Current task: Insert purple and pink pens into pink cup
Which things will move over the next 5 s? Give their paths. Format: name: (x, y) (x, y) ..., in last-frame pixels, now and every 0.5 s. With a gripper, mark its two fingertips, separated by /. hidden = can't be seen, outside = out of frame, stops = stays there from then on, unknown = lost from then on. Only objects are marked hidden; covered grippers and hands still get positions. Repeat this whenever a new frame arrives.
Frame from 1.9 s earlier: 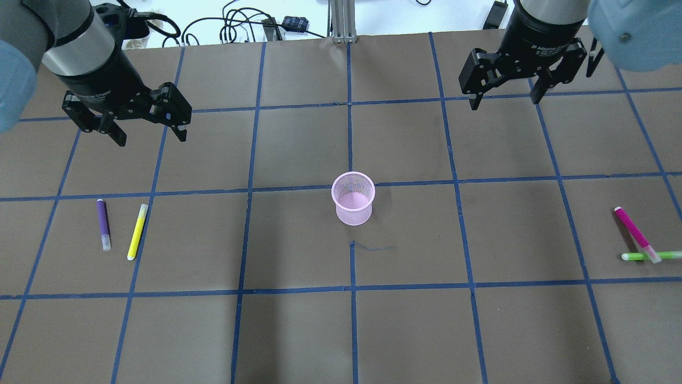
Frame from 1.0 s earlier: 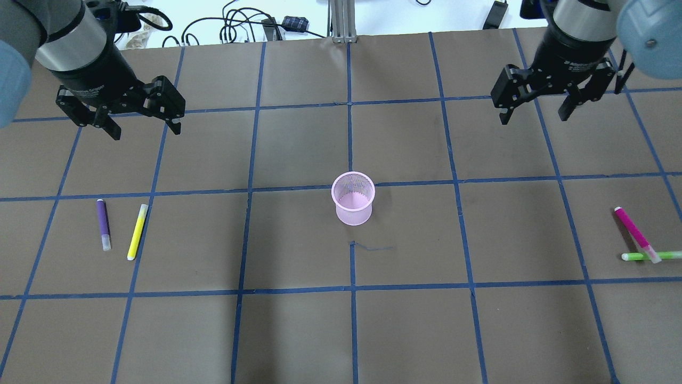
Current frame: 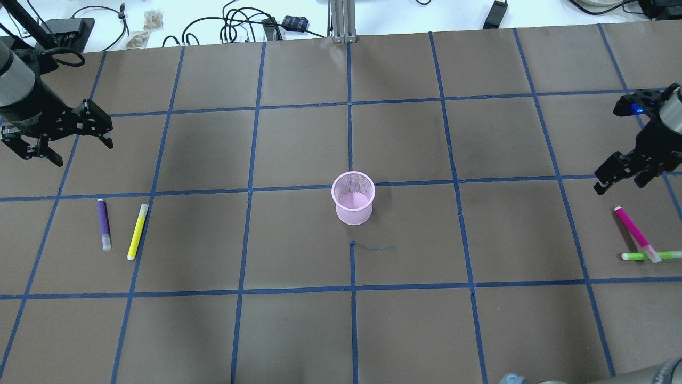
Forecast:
purple pen: (103, 224) (103, 224) (103, 224) (103, 224) (104, 224) (105, 224) (100, 217) (78, 189) (56, 161) (75, 145) (106, 134)
pink pen: (637, 235) (637, 235) (637, 235) (638, 235) (637, 228) (613, 191) (569, 160) (469, 146) (369, 133) (349, 147) (349, 168)
robot's left gripper: (64, 164)/(111, 147) (62, 185)/(103, 171) (70, 197)/(108, 183) (83, 202)/(112, 192) (89, 205)/(115, 195) (95, 205)/(113, 199) (99, 205)/(106, 203) (82, 189)/(89, 186) (44, 139)/(53, 137) (53, 107)/(63, 105) (96, 102)/(106, 100)
robot's right gripper: (599, 191)/(637, 185) (609, 207)/(643, 198) (606, 216)/(638, 207) (617, 220)/(636, 215) (624, 219)/(630, 217) (629, 198)/(635, 196) (551, 135)/(557, 132) (418, 95)/(425, 92) (341, 103)/(349, 101) (341, 138)/(348, 136) (341, 150)/(348, 148)

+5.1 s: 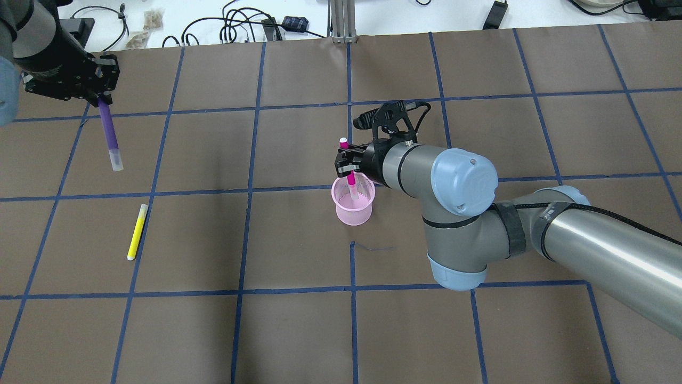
purple pen: (110, 132) (148, 134) (186, 135) (228, 140) (280, 154) hidden hidden hidden hidden hidden hidden
pink pen: (350, 171) (351, 179) (352, 187) (353, 193) (353, 193) hidden hidden hidden hidden (354, 193) hidden
robot's left gripper: (100, 103)/(109, 101) (110, 108)/(120, 106) (142, 112)/(151, 109) (215, 115)/(223, 112) (265, 134)/(273, 130) (298, 138)/(304, 133) (314, 144)/(320, 139) (328, 156)/(333, 151) (331, 165)/(337, 159) (327, 172)/(349, 154) (308, 154)/(348, 136)
robot's right gripper: (341, 151)/(348, 148) (335, 150)/(357, 145) (346, 121)/(387, 120) (409, 100)/(458, 96) (446, 137)/(499, 127) (458, 133)/(510, 118) (462, 133)/(514, 117) (463, 133)/(515, 118) (467, 134)/(520, 120) (477, 117)/(531, 108) (477, 108)/(532, 100)

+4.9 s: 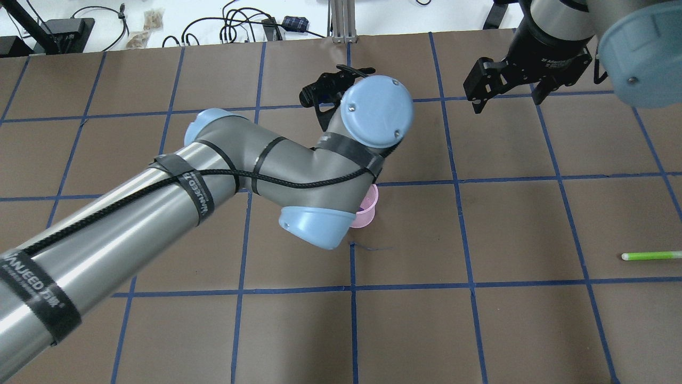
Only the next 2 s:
robot's left gripper: (314, 158)/(354, 139) (250, 126)/(296, 116) (179, 125)/(228, 120) (134, 144)/(186, 143) (131, 153)/(183, 151)

